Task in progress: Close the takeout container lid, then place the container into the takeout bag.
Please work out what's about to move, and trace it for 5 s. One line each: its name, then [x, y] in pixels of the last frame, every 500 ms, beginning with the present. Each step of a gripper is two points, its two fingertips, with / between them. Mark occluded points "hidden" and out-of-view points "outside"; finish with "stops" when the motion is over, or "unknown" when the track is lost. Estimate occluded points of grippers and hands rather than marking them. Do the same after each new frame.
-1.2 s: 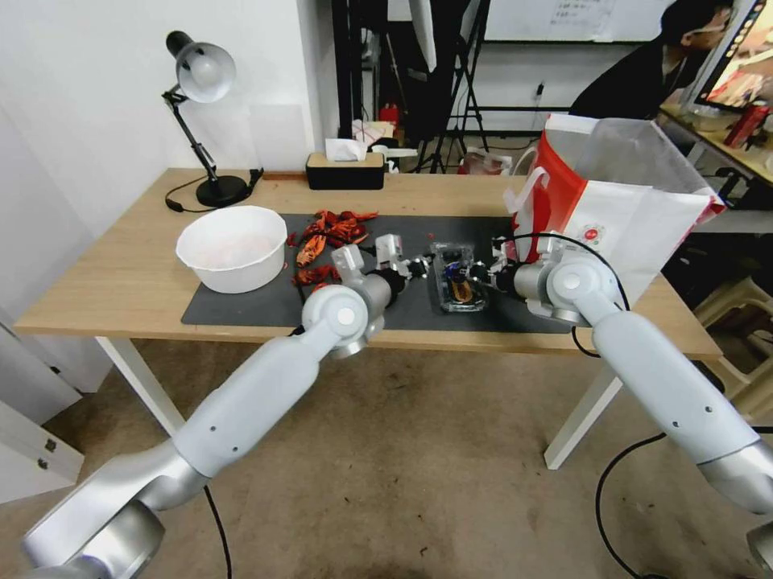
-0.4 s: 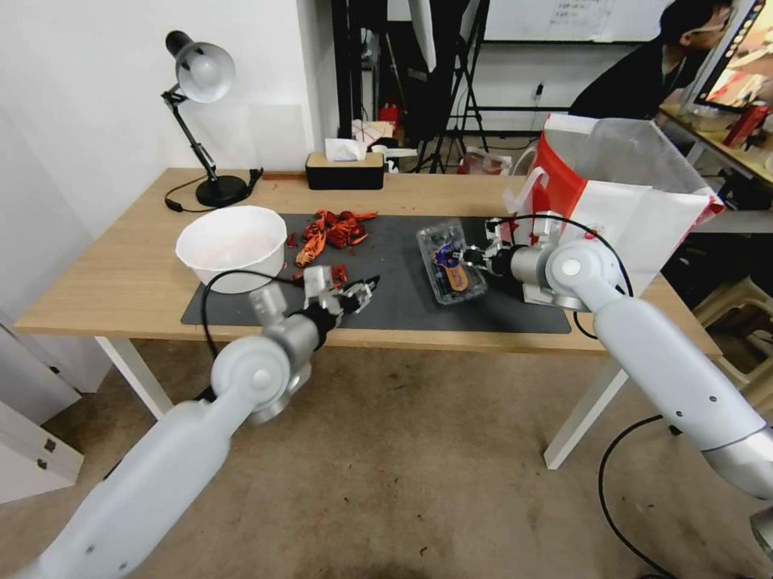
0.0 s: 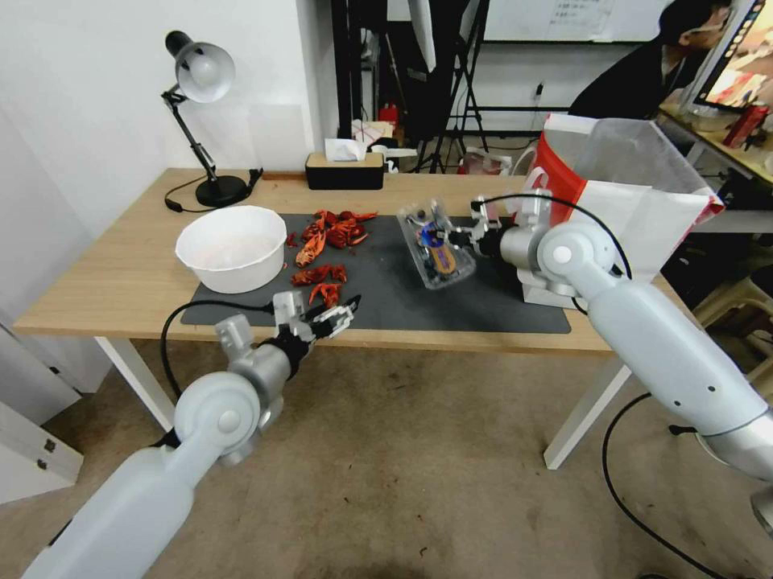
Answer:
clear plastic takeout container: [435, 245] [432, 163] [570, 54] [586, 104] [603, 153] hidden hidden hidden hidden hidden hidden
robot's left gripper: [329, 306]/[361, 297] [307, 331]/[347, 319] [304, 337]/[344, 324] [292, 337]/[335, 328] [286, 338]/[329, 330] [284, 337]/[328, 329] [270, 330]/[317, 328] [245, 334]/[297, 337] [242, 341]/[295, 343] [236, 354]/[290, 353] [240, 367]/[294, 365]
robot's right gripper: [435, 233]/[434, 233] [432, 149]/[432, 149] [563, 33]/[562, 33] [652, 109]/[652, 109] [628, 147]/[607, 147] [636, 132]/[585, 133] [609, 95]/[552, 103] [572, 183]/[517, 198] [587, 271]/[530, 279] [579, 347]/[522, 347] [574, 367]/[519, 367]

